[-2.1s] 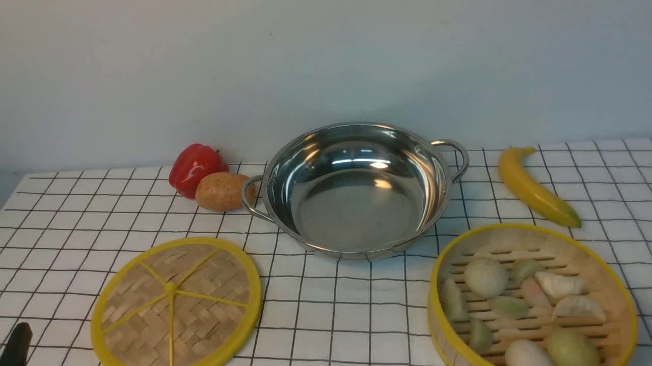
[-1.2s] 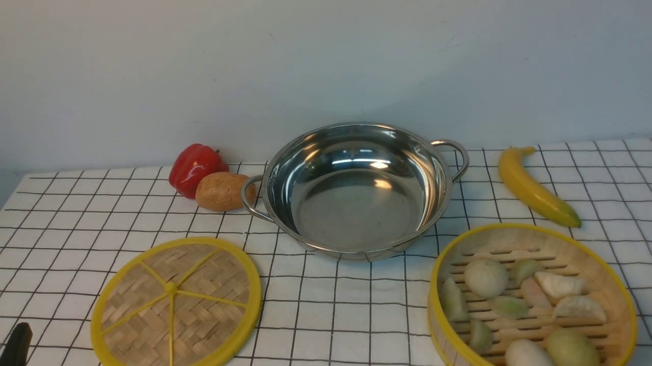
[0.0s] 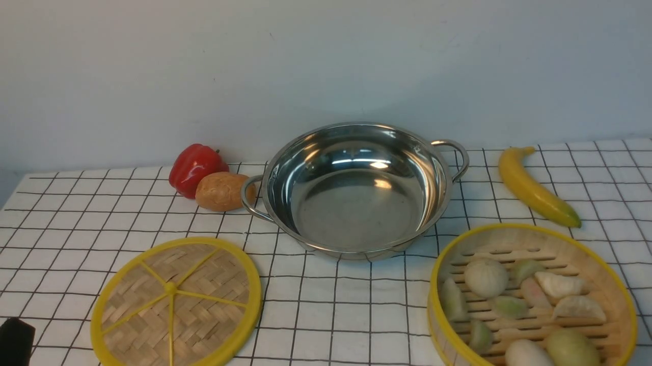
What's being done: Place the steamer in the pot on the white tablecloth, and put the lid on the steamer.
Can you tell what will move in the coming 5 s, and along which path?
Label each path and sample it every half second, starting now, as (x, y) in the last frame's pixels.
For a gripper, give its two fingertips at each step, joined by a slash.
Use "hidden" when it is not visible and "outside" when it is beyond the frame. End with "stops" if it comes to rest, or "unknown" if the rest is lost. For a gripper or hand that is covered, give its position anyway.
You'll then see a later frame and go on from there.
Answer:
yellow-rimmed bamboo steamer with dumplings: (533, 307) (533, 307) (533, 307) (533, 307) (533, 307) (536, 310) (544, 307) (504, 256) (390, 162) (357, 149) (359, 183)
robot's left gripper: (1, 336)/(23, 328) outside outside (57, 304)/(86, 304) (99, 326)/(124, 325) (101, 327)/(126, 325) (103, 327)/(128, 325) stops
robot's right gripper: outside outside outside outside (627, 283)/(651, 285) (609, 304)/(630, 306) (635, 316)/(642, 316) (581, 193)/(587, 193) (445, 137)/(450, 136) (421, 136)/(425, 136) (418, 171)/(423, 171)

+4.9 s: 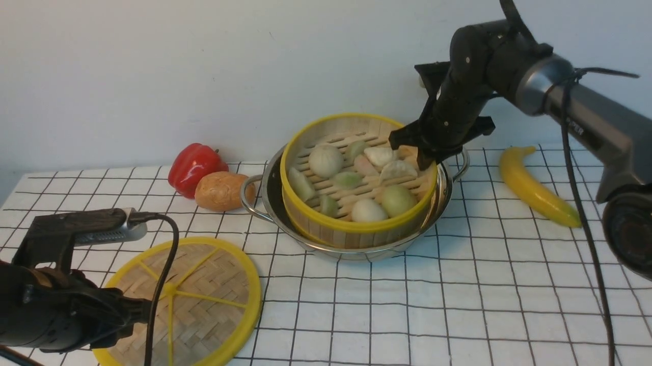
yellow-rimmed woven bamboo lid: (176, 305) (176, 305) (176, 305) (176, 305) (176, 305) (176, 305) (160, 294) (199, 239) (354, 145) (354, 166) (356, 176)
robot's left gripper: (108, 326)/(132, 324) (108, 327)/(132, 324) (112, 302)/(136, 300) (126, 273)/(148, 271) (166, 254)/(186, 255) (163, 279)/(183, 281) (168, 287)/(181, 289) (170, 162)/(181, 165) (346, 123)/(355, 127) (350, 144)/(359, 148) (353, 152)/(361, 156)
robot's right gripper: (419, 164)/(423, 164) (417, 173)/(422, 172) (402, 167)/(425, 166) (399, 54)/(427, 55) outside outside outside outside outside stops

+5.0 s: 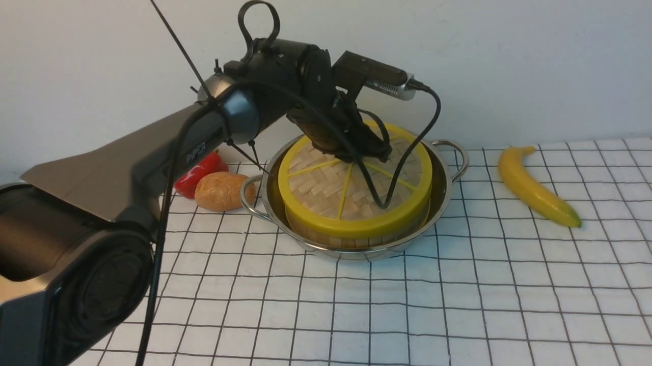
robot's left gripper: (353, 152)/(361, 156) (355, 148)/(364, 152) (355, 147)/(364, 150) (356, 147)/(364, 150) (357, 149)/(365, 152) (322, 111)/(355, 125) (262, 47)/(262, 47) (231, 119)/(231, 119) (224, 197)/(225, 198) (214, 197)/(218, 200) (59, 307)/(68, 310)

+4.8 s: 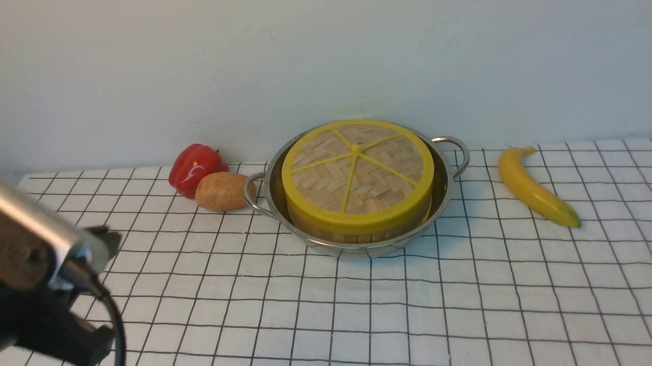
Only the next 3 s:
robot's left gripper: (112, 231)/(119, 235) outside outside outside stops

